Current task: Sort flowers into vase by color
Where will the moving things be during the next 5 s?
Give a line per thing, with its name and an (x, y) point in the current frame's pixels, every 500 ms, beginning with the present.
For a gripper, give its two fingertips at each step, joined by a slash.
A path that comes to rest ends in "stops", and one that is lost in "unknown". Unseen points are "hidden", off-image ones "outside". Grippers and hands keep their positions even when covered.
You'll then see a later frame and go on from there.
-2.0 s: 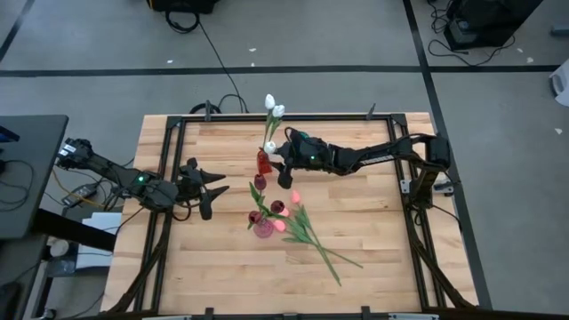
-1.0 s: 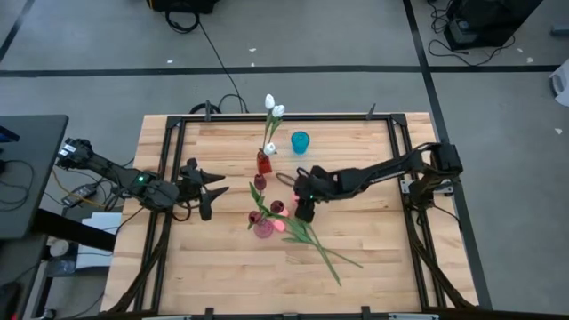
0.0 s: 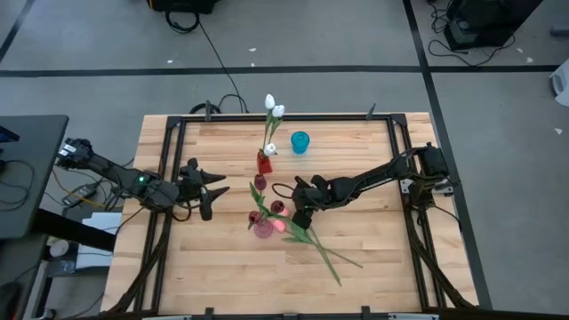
pink tulip: (312, 234) (313, 233) (314, 233) (315, 233) (313, 198) (312, 164) (313, 129) (314, 111) (306, 111) (299, 122) (294, 131)
robot's right gripper: (298, 208)/(301, 202) (299, 207)/(302, 200) (299, 211)/(303, 204) (299, 212)/(302, 206) (304, 195)/(305, 194) (299, 163)/(299, 163) (310, 117)/(310, 117) (319, 99)/(319, 99) (304, 100)/(305, 99) (294, 115)/(295, 112) (296, 139)/(299, 132)

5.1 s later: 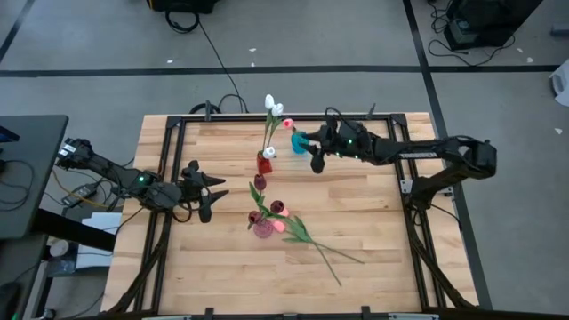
pink tulip: (309, 248) (309, 248) (309, 248) (309, 248) (309, 248) (309, 248) (310, 244) (320, 222) (329, 185) (327, 136) (311, 102)
pink tulip: (318, 238) (318, 238) (318, 238) (318, 238) (318, 238) (318, 238) (318, 236) (318, 226) stops
robot's right gripper: (299, 144)/(302, 137) (304, 182)/(306, 174) (304, 207)/(306, 200) (302, 232)/(303, 223) (295, 243)/(296, 230) (293, 240)/(293, 230) (295, 239)/(294, 231) (302, 217)/(302, 216) (319, 176)/(319, 175) (313, 128)/(313, 127) (310, 94)/(311, 93)

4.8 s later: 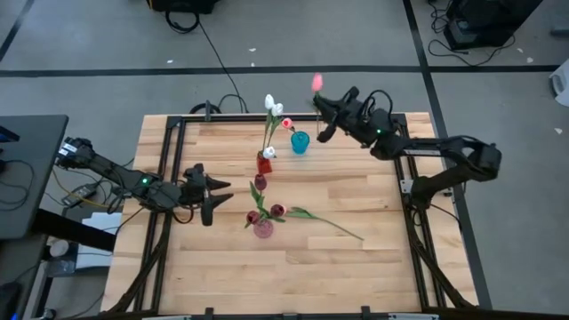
pink tulip: (317, 105) (302, 98) (302, 99) (301, 101) (301, 102) (301, 103) (298, 108) (294, 117) (296, 125) (301, 123) (301, 126)
robot's right gripper: (314, 99)/(314, 98) (303, 89)/(303, 88) (301, 86)/(301, 85) (299, 91)/(299, 91) (304, 95)/(304, 95) (304, 97)/(305, 96) (296, 102)/(296, 102) (291, 111)/(292, 110) (292, 122)/(295, 116) (308, 124)/(313, 116) (312, 180)/(315, 172)

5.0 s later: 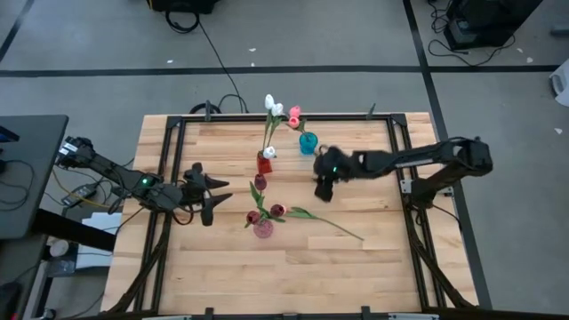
pink tulip: (317, 221) (317, 221) (317, 221) (317, 221) (319, 221) (324, 219) (326, 214) (333, 182) (323, 140) (327, 113) (318, 104)
robot's left gripper: (229, 184)/(232, 194) (229, 180)/(233, 190) (233, 188)/(236, 198) (217, 178)/(220, 188) (215, 178)/(218, 188) (216, 179)/(218, 190) (216, 181)/(219, 191) (217, 183)/(219, 194) (217, 183)/(219, 193) (216, 179)/(219, 189) (215, 176)/(218, 185)
robot's right gripper: (312, 180)/(315, 172) (298, 215)/(299, 206) (289, 214)/(291, 203) (293, 215)/(294, 205) (297, 216)/(298, 208) (303, 215)/(303, 211) (307, 208)/(307, 208) (318, 173)/(318, 173) (319, 129)/(319, 129) (329, 97)/(329, 97) (319, 94)/(319, 93)

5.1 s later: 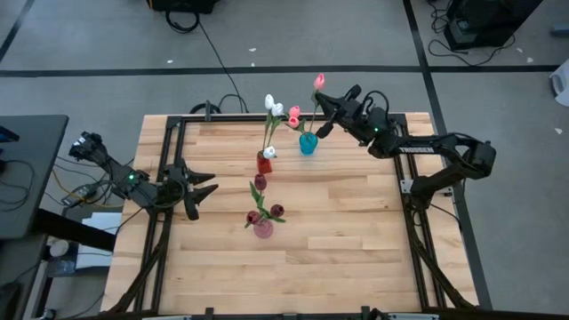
pink tulip: (316, 103) (317, 102) (312, 108) (305, 110) (299, 111) (293, 112) stops
robot's left gripper: (215, 176)/(218, 186) (215, 176)/(218, 186) (215, 176)/(218, 186) (216, 179)/(218, 188) (216, 178)/(218, 188) (215, 176)/(217, 186) (208, 169)/(211, 179) (202, 170)/(202, 181) (206, 185)/(204, 196) (204, 184)/(202, 195) (209, 211)/(204, 221)
robot's right gripper: (317, 93)/(317, 93) (317, 91)/(317, 91) (311, 100)/(311, 100) (307, 114)/(310, 109) (313, 119)/(317, 113) (325, 133)/(329, 127) (326, 143)/(328, 137) (340, 141)/(342, 136) (348, 152)/(348, 146) (353, 149)/(353, 143) (352, 160)/(351, 154)

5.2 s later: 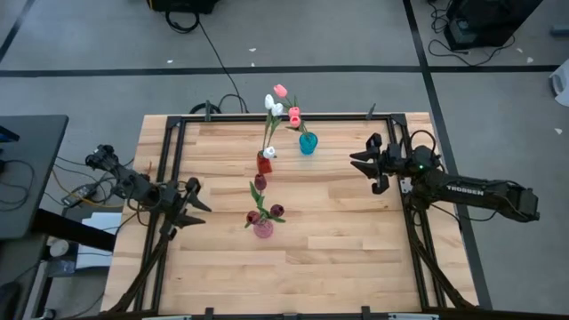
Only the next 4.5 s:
robot's left gripper: (211, 212)/(205, 222) (215, 209)/(211, 220) (212, 208)/(207, 219) (211, 206)/(207, 217) (211, 206)/(207, 217) (212, 202)/(208, 213) (171, 243)/(158, 251) (98, 247)/(90, 246) (98, 247)/(90, 246) (165, 238)/(153, 245)
robot's right gripper: (351, 161)/(350, 155) (344, 173)/(343, 167) (338, 174)/(338, 169) (342, 162)/(342, 160) (351, 154)/(351, 153) stops

